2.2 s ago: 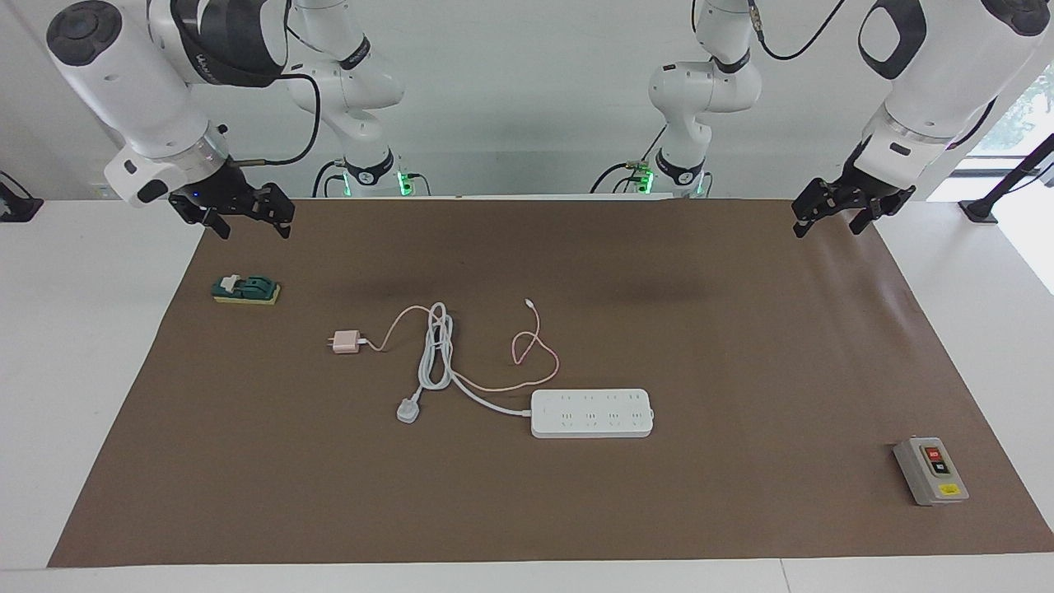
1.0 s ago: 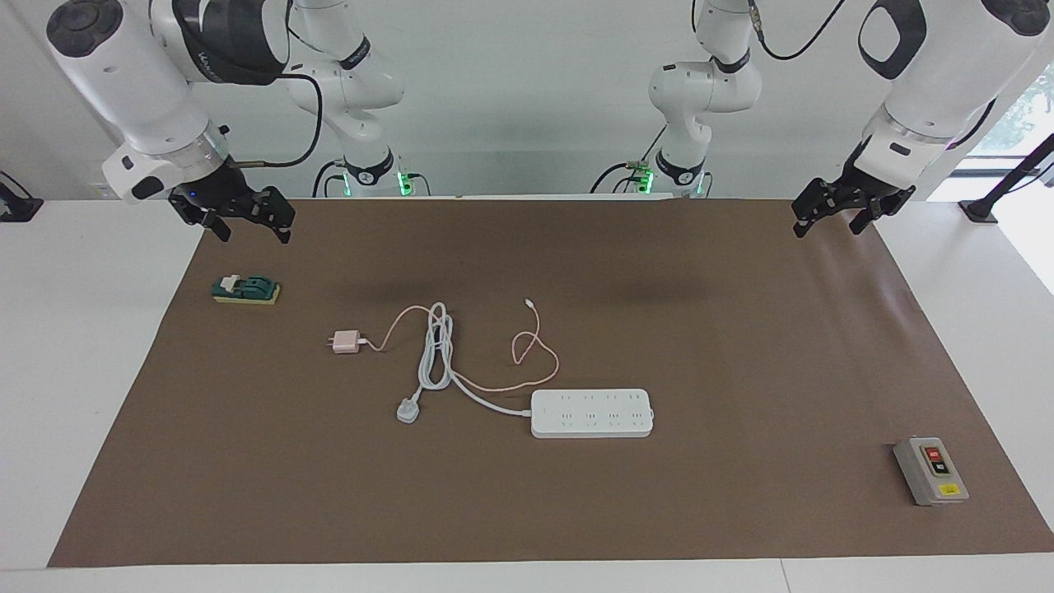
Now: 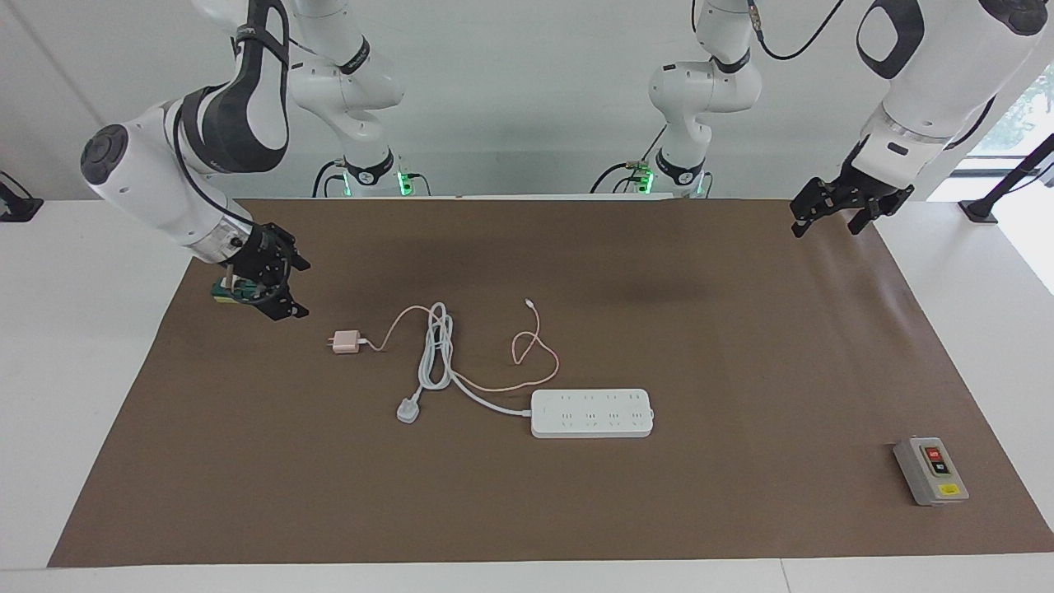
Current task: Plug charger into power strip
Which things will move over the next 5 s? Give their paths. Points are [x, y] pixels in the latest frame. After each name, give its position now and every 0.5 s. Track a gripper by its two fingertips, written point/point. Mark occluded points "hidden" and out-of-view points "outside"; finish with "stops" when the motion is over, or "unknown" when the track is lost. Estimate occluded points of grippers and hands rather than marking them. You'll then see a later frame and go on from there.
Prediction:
pink charger with cable: [346, 341] [346, 341] [346, 341] [346, 341] [346, 341] [349, 337] [373, 323] [420, 301] [484, 279] [520, 273] [542, 281]
robot's left gripper: [800, 231]/[852, 228] [796, 230]/[848, 228] [737, 229]/[771, 243] [695, 239]/[703, 266] [648, 262]/[641, 293] [640, 265]/[627, 296] [634, 276]/[623, 304] [632, 278]/[622, 304] [633, 278]/[622, 304] [633, 278]/[622, 304] [624, 277]/[614, 303]
robot's right gripper: [305, 270]/[304, 313] [326, 297]/[323, 338] [336, 311]/[335, 351] [337, 315]/[337, 354] [336, 318]/[336, 355] [340, 329]/[340, 348] [352, 323]/[353, 343] [406, 296]/[408, 317] [480, 270]/[485, 290] [506, 271]/[511, 290] [517, 281]/[522, 300]

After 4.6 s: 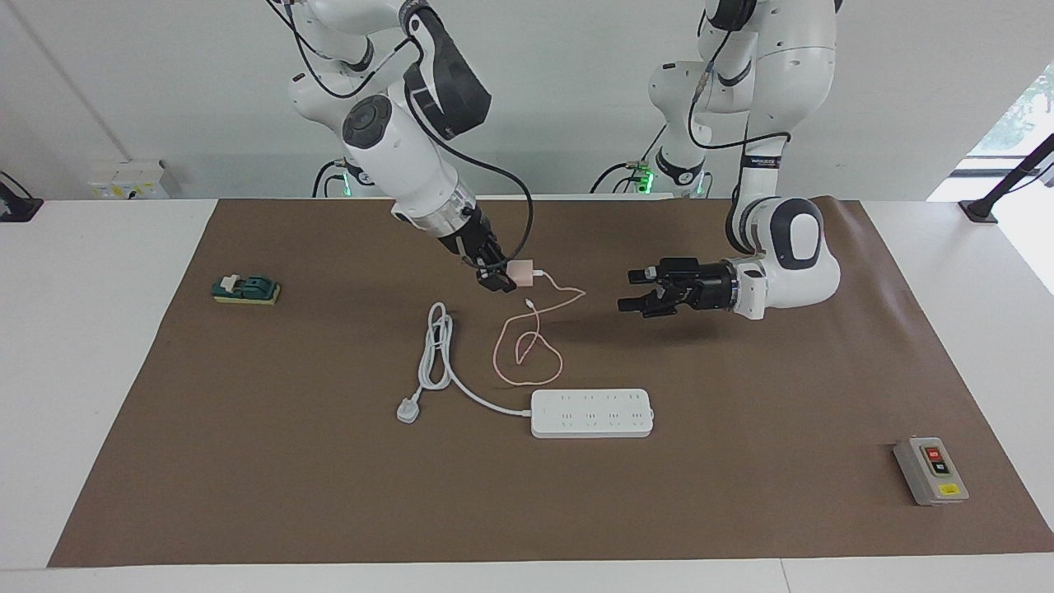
pink charger with cable: [520, 273] [546, 282] [571, 290] [577, 295] stops
robot's left gripper: [633, 278]/[622, 304] [623, 276]/[613, 303] [623, 277]/[612, 303] [623, 277]/[613, 303] [619, 279]/[611, 308] [618, 278]/[611, 311] [617, 283]/[612, 315] [613, 289]/[610, 320] [612, 291]/[610, 322] [601, 290]/[601, 321] [598, 291]/[599, 320]
robot's right gripper: [507, 273]/[512, 292] [520, 283]/[526, 302] [555, 288]/[563, 306] [560, 294]/[568, 312] [570, 293]/[578, 312] [568, 289]/[575, 309] stops

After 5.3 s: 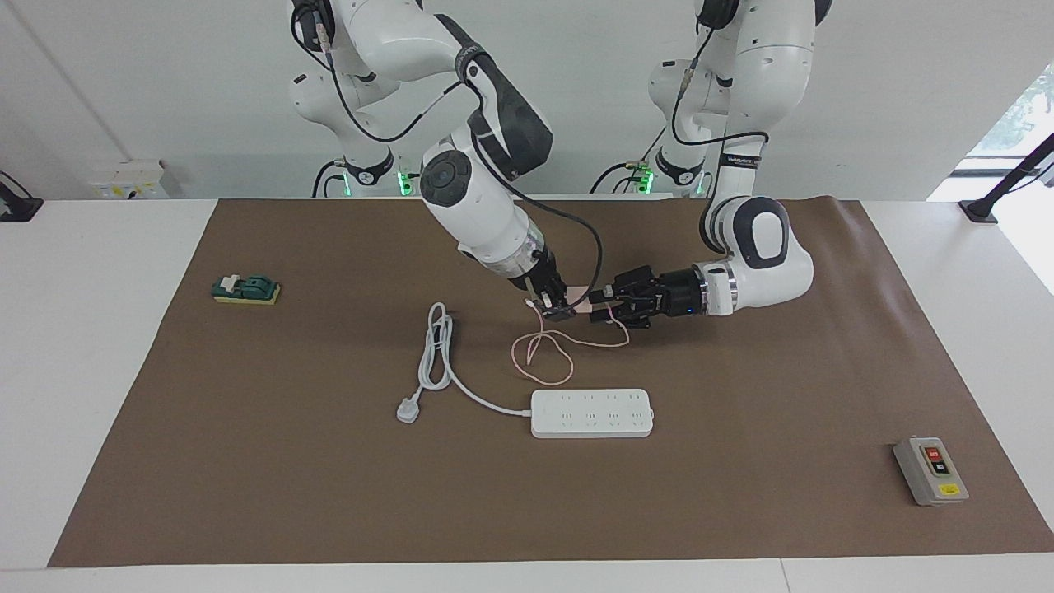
pink charger with cable: [580, 300] [580, 301] [593, 306] [661, 320] [762, 313] [834, 293] [847, 288] [826, 291] [786, 299] [743, 307] [707, 336]
robot's left gripper: [594, 298]/[594, 317] [592, 304]/[593, 314] [601, 308]/[601, 319] [670, 327]/[674, 336] [781, 314]/[791, 320] [844, 296]/[857, 300] [860, 290]/[874, 290] [852, 292]/[866, 290] [794, 303]/[805, 294] [763, 306]/[765, 292] [723, 343]/[723, 328]
robot's right gripper: [563, 293]/[569, 314] [563, 294]/[569, 315] [558, 282]/[571, 323] [541, 291]/[561, 328] [442, 292]/[478, 319] [321, 261]/[369, 275] [250, 230]/[306, 233] [235, 222]/[293, 221] [236, 222]/[293, 226] [227, 221]/[283, 227] [207, 226]/[264, 229]

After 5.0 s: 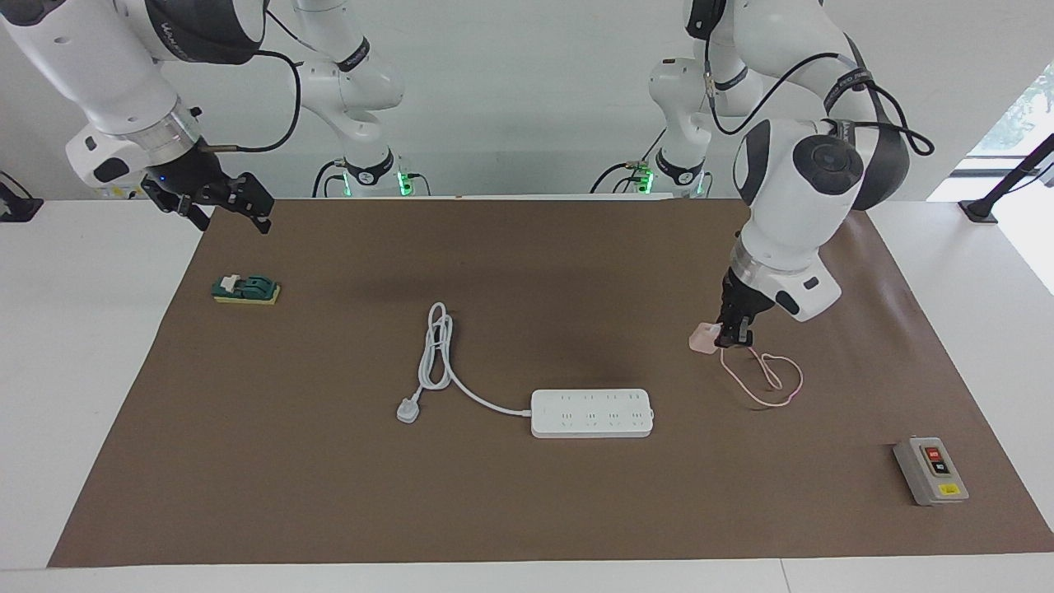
pink charger with cable: [705, 338] [684, 372] [669, 379] [657, 384] [648, 388] [645, 388] [641, 389] stops
robot's left gripper: [721, 346]/[721, 331] [693, 386]/[692, 370] [685, 384]/[682, 368] [670, 388]/[668, 372] [658, 397]/[656, 381] [661, 393]/[659, 378] [658, 393]/[656, 378] stops

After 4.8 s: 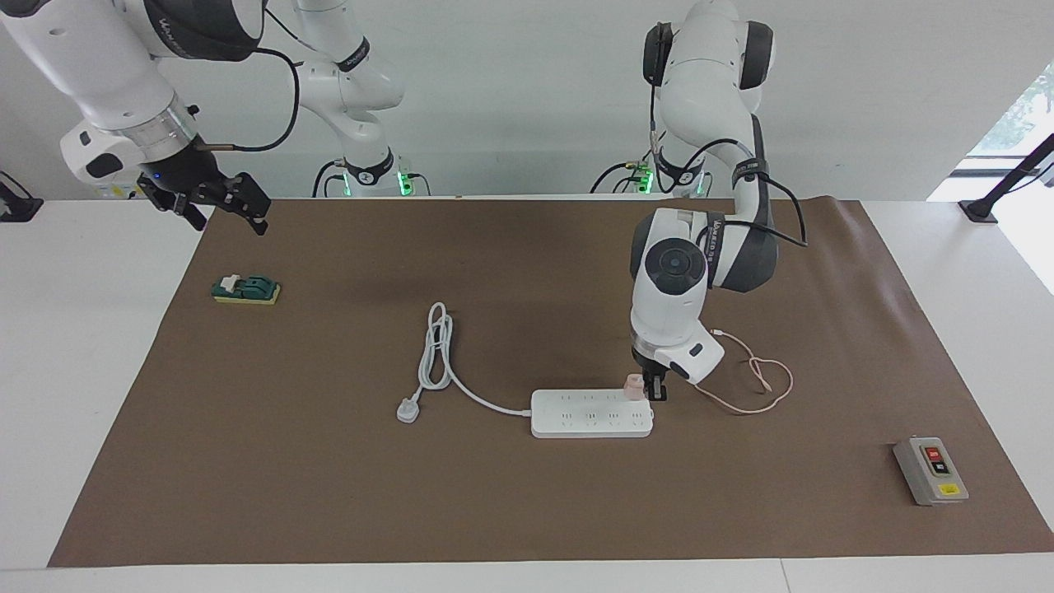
robot's left gripper: [651, 390]/[649, 375] [651, 391]/[650, 376] [651, 391]/[649, 376] [649, 393]/[647, 378] [649, 394]/[647, 379] [648, 394]/[647, 379] [650, 399]/[649, 361] [698, 373]/[695, 328] [773, 351]/[779, 307] [876, 305]/[898, 272] [885, 246]/[916, 223]

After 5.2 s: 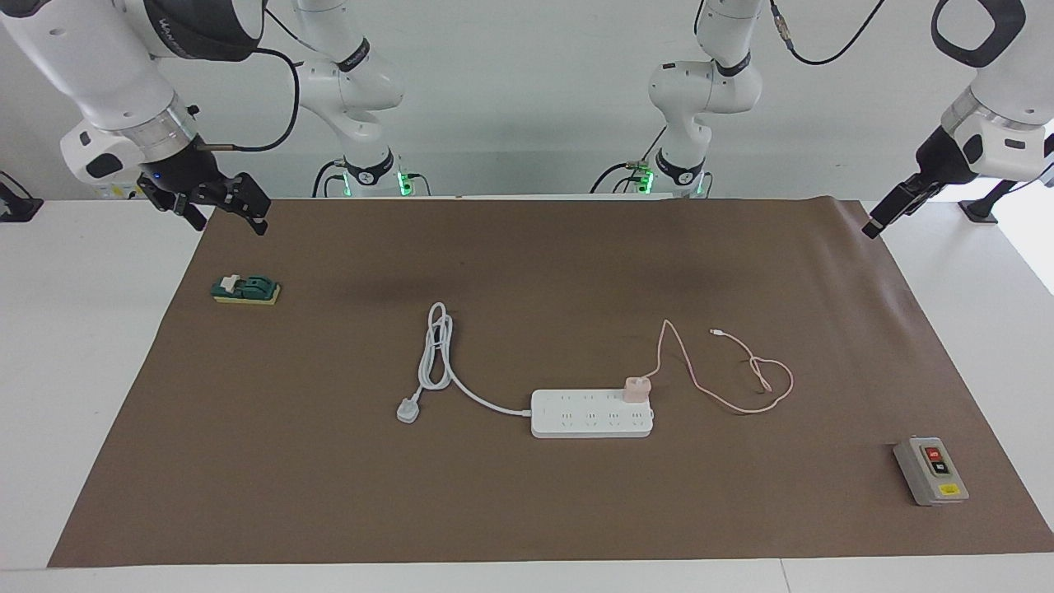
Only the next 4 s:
robot's left gripper: [872, 232]/[905, 210] [818, 214]/[858, 199] [810, 215]/[852, 202] [802, 212]/[853, 210] [803, 214]/[853, 212] [802, 213]/[854, 210] [797, 215]/[849, 212] [801, 229]/[854, 227] [788, 233]/[840, 231]

